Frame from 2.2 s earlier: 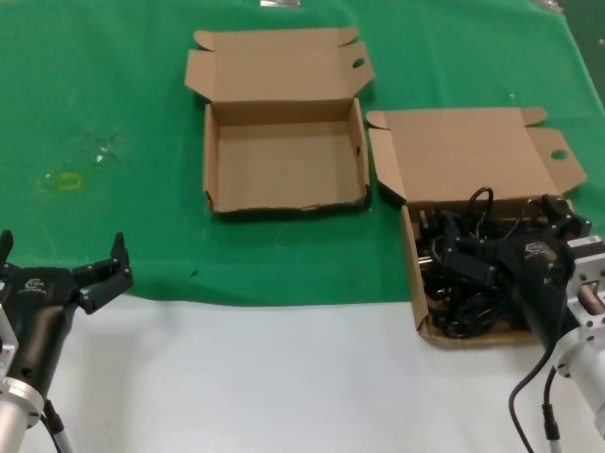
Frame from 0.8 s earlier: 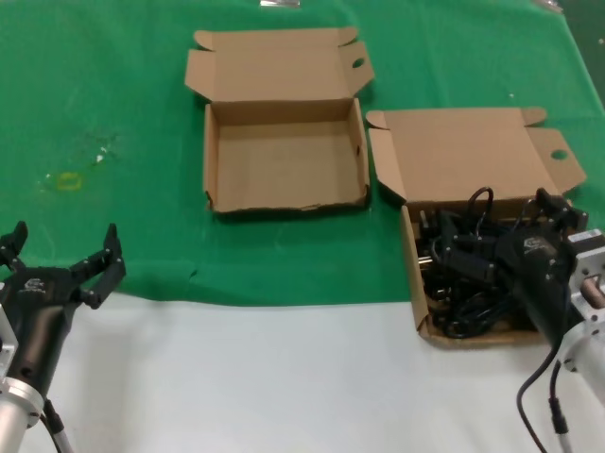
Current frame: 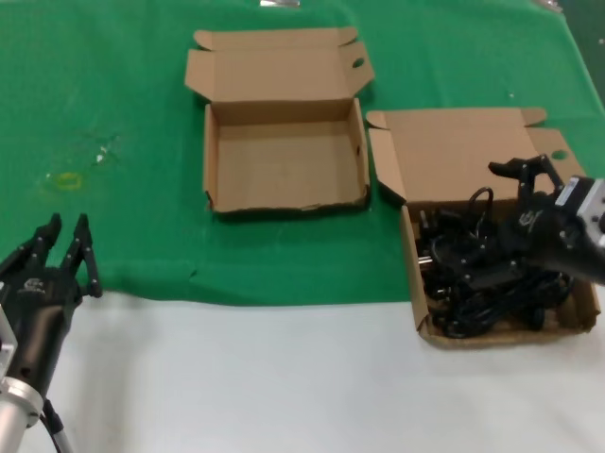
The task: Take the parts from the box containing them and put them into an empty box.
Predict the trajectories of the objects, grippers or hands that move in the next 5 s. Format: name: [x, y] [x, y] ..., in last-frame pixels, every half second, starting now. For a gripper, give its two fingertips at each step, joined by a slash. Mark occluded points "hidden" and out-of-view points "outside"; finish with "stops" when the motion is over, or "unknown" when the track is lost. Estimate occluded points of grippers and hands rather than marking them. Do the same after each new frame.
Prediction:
black bundled power cord: [488, 236] [488, 236] [488, 236] [488, 236] [488, 236] [488, 236] [487, 239] [485, 222] [447, 187] [379, 158] [340, 153]
robot's left gripper: [49, 225]/[80, 225] [60, 224]/[70, 224] stops
robot's right gripper: [441, 249]/[493, 170] [477, 288]/[480, 193] [501, 290]/[475, 202] [511, 267]/[477, 187] [511, 269]/[482, 197] [498, 267]/[478, 215] [487, 260]/[477, 234] [490, 238]/[485, 223] [456, 193]/[453, 178] [379, 173]/[377, 158] [314, 170]/[313, 155]

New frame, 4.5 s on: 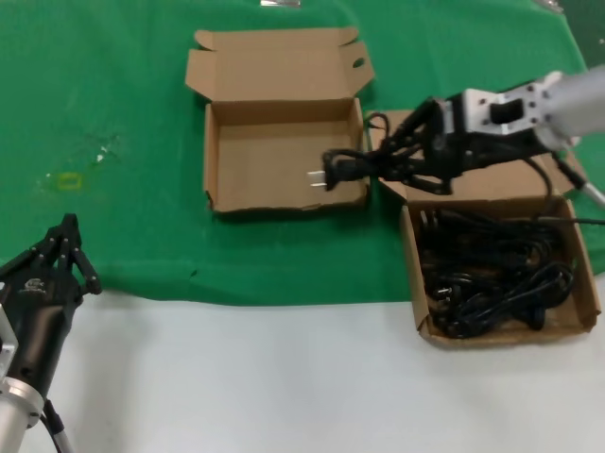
black bundled power cord: [379, 158] [340, 153] [300, 148] [292, 155] [293, 165] [293, 176] stops
robot's left gripper: [62, 224]/[68, 224] [62, 224]/[68, 224] [62, 224]/[68, 224] [62, 224]/[68, 224] [62, 224]/[68, 224] [62, 224]/[68, 224] [62, 224]/[69, 224] [56, 224]/[74, 224] [41, 227]/[87, 226] [18, 234]/[105, 232] [7, 239]/[112, 236]
robot's right gripper: [379, 173]/[377, 158] [314, 170]/[313, 155] [285, 161]/[284, 148] [282, 147]/[282, 134] [279, 150]/[279, 137] [282, 156]/[280, 134] [282, 165]/[280, 122] [275, 195]/[276, 124] [242, 246]/[264, 166] [240, 257]/[287, 187] [286, 247]/[353, 195]

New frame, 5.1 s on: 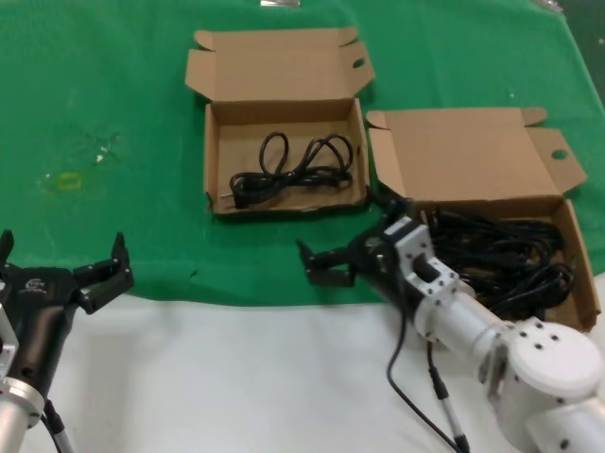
robot's right gripper: [301, 244]/[370, 196] [395, 229]/[479, 201] [449, 222]/[541, 203] stops

